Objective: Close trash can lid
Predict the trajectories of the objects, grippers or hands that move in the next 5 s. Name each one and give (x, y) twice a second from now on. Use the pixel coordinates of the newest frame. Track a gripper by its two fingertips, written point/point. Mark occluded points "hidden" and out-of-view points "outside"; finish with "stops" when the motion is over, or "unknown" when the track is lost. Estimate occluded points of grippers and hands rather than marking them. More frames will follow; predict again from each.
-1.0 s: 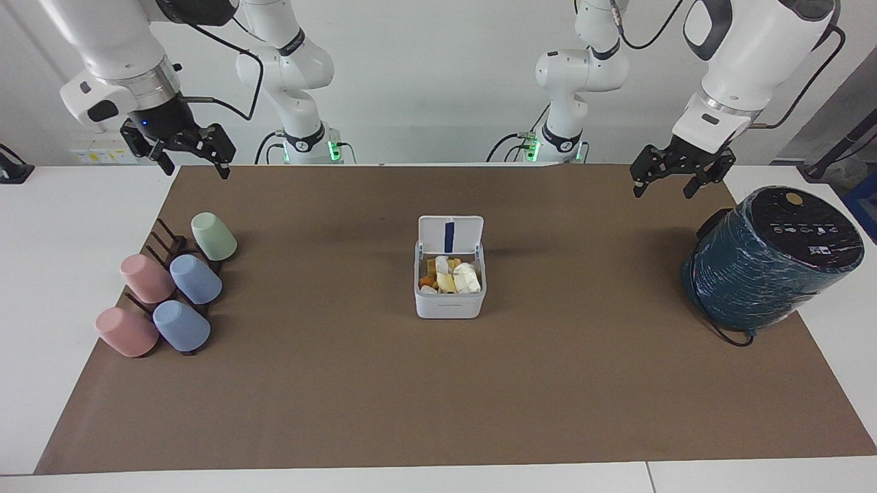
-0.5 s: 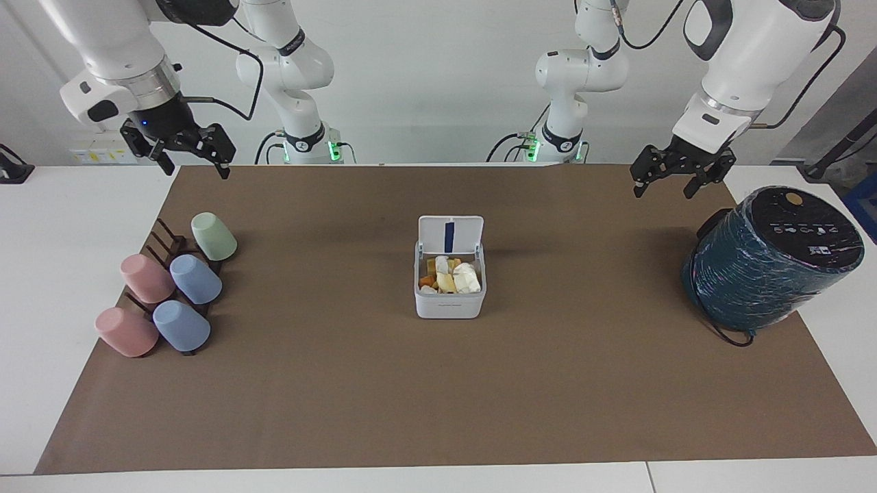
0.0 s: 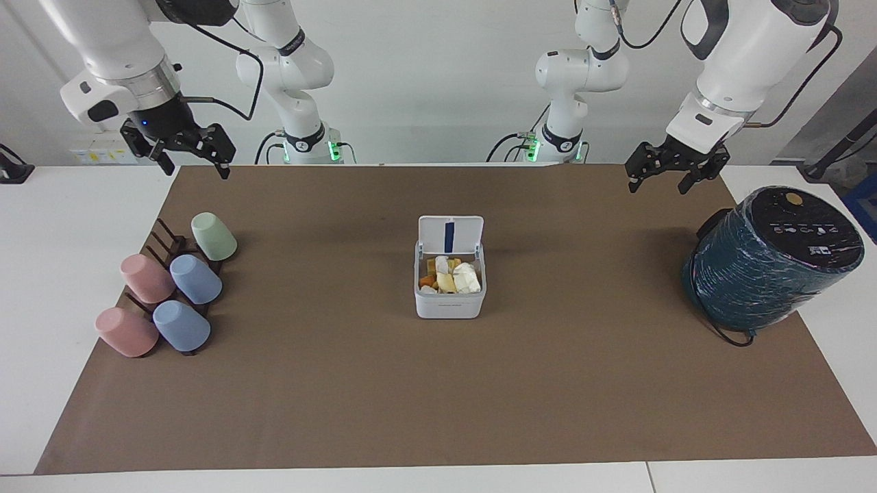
right gripper: (632, 192)/(682, 193) (625, 188)/(674, 188) (588, 191)/(633, 183) (549, 192)/(582, 184) (527, 189)/(538, 186) (504, 183)/(509, 184) (471, 183)/(476, 186) (466, 201)/(472, 204) (451, 214)/(456, 216) (451, 240)/(456, 243) (455, 261)/(461, 264)

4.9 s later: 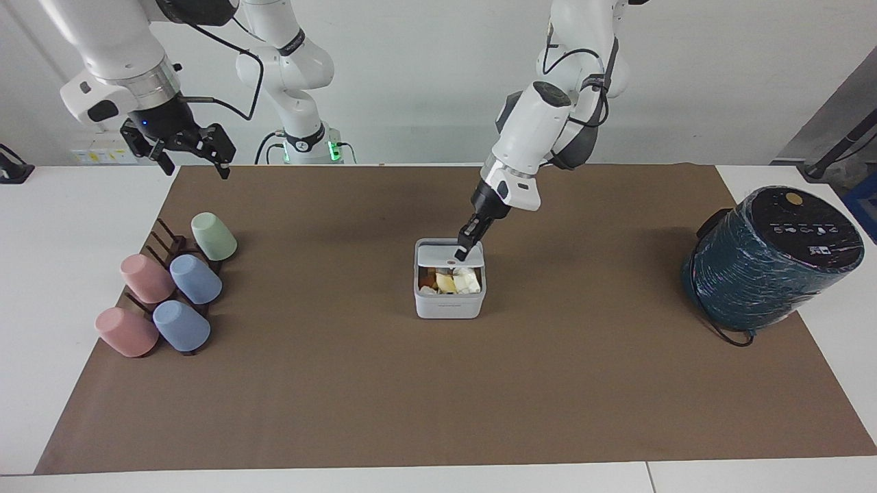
right gripper: (456, 257)/(462, 260) (451, 281)/(456, 284) (449, 288)/(454, 291) (448, 290)/(454, 292) (466, 269)/(471, 272) (534, 225)/(539, 228) (640, 195)/(650, 196) (658, 179)/(690, 182) (653, 176)/(699, 178) stops

